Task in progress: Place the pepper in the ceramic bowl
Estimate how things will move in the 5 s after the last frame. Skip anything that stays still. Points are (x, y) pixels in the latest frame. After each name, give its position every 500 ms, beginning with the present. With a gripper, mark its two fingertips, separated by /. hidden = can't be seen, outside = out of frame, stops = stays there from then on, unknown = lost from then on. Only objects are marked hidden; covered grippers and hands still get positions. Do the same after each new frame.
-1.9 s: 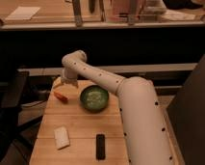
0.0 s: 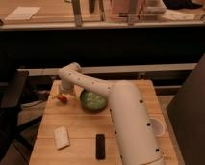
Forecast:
red pepper: (61, 98) (62, 99) (62, 99) (62, 99) (61, 99) (60, 100) (59, 100) (62, 99) (65, 99) (69, 98) (72, 97)
robot's right gripper: (72, 98)/(53, 100) (72, 100)/(54, 102) (73, 100)/(54, 103) (73, 97)/(55, 100) (70, 94)/(52, 98) (63, 98)/(51, 101) (58, 100)/(54, 101) (60, 99)/(58, 99) (68, 97)/(66, 97) (75, 95)/(74, 95) (81, 94)/(79, 94)

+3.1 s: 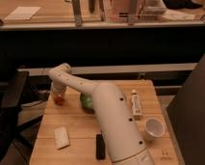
red pepper: (59, 100) (62, 99) (66, 99) (69, 98) (73, 97) (76, 97) (80, 96) (83, 95) (86, 95) (90, 94) (93, 93)
green ceramic bowl: (94, 100) (95, 100) (96, 100) (96, 100) (97, 100) (97, 100) (98, 100) (98, 100) stops
robot's right gripper: (58, 100)/(55, 101) (60, 99)/(59, 99) (69, 96)/(68, 96) (78, 94)/(76, 94) (82, 94)/(81, 94) (89, 94)/(88, 94) (93, 94)/(87, 94) (94, 94)/(87, 93) (95, 93)/(88, 93) (96, 93)/(88, 93) (96, 93)/(90, 93)

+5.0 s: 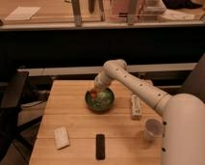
red pepper: (93, 93) (94, 93) (95, 93) (95, 93) (96, 93) (97, 93) (98, 93) (98, 93) (99, 93) stops
robot's right gripper: (96, 93)/(90, 93) (96, 93)/(91, 93) (98, 93)/(91, 92) (99, 93)/(91, 92) (100, 92)/(92, 91) (100, 92)/(93, 91) (101, 92)/(93, 91) (100, 92)/(94, 91) stops

